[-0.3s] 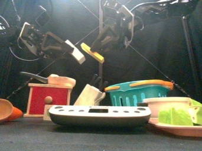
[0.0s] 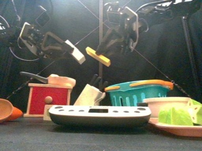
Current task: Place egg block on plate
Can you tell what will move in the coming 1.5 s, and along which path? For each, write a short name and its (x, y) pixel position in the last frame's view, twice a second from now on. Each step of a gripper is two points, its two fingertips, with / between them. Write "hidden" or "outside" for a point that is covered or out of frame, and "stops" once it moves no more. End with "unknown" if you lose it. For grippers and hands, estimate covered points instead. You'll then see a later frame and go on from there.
yellow block with round patch: (98, 57) (162, 60) hidden hidden
white block: (75, 52) (73, 54) (71, 51) (70, 48)
left gripper: (74, 49)/(69, 54) (72, 51)/(68, 56) (70, 48)/(66, 53) (68, 45)/(64, 51)
right gripper: (97, 54)/(101, 55) (160, 56)/(160, 59) outside outside

